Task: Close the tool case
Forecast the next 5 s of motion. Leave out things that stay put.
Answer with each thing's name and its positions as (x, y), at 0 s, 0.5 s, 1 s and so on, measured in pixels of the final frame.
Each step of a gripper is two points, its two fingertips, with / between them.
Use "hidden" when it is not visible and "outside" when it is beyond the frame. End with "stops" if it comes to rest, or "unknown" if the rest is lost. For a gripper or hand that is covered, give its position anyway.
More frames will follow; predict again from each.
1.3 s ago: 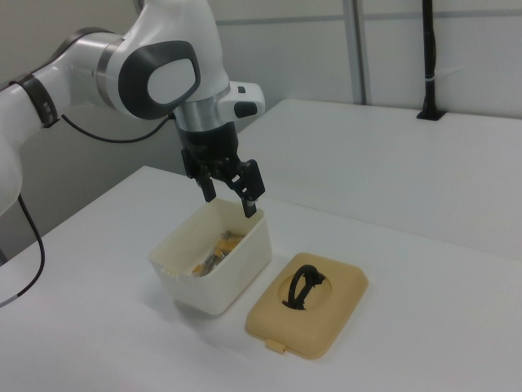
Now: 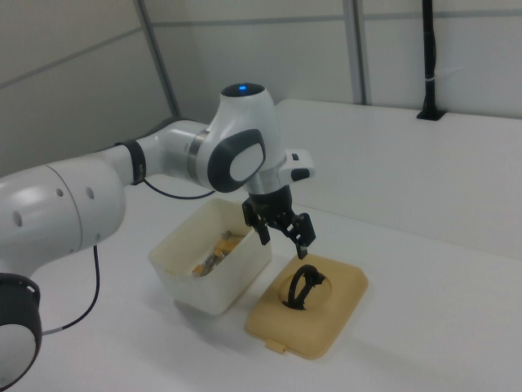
tan lid with black handle: (308, 305) (308, 305) (308, 304) (309, 301) (306, 295) (286, 275) (267, 255) (233, 241) (215, 237) (211, 235) (207, 233)
gripper: (302, 256)/(268, 244) (313, 270)/(280, 257) (315, 283)/(284, 271) (308, 286)/(294, 280) (304, 270)/(301, 268) (286, 241)/(282, 240) (269, 226)/(264, 224) (228, 215)/(224, 213) (207, 212)/(204, 211) (196, 211)/(192, 210) (199, 209)/(195, 208)

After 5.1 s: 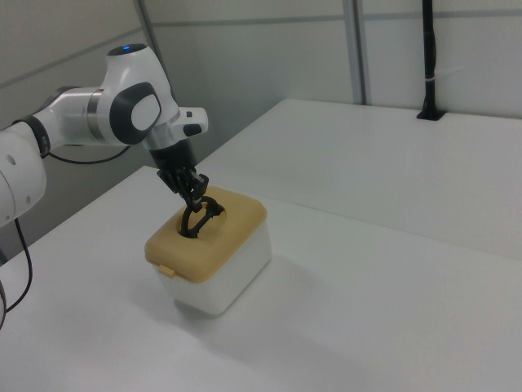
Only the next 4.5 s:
gripper: (199, 210)/(196, 209) (202, 210)/(198, 208) (207, 207)/(189, 199) (200, 205)/(172, 196) (219, 195)/(185, 188) (234, 199)/(196, 190) (246, 205)/(207, 195) (252, 211)/(213, 201) (254, 213)/(215, 203) unknown

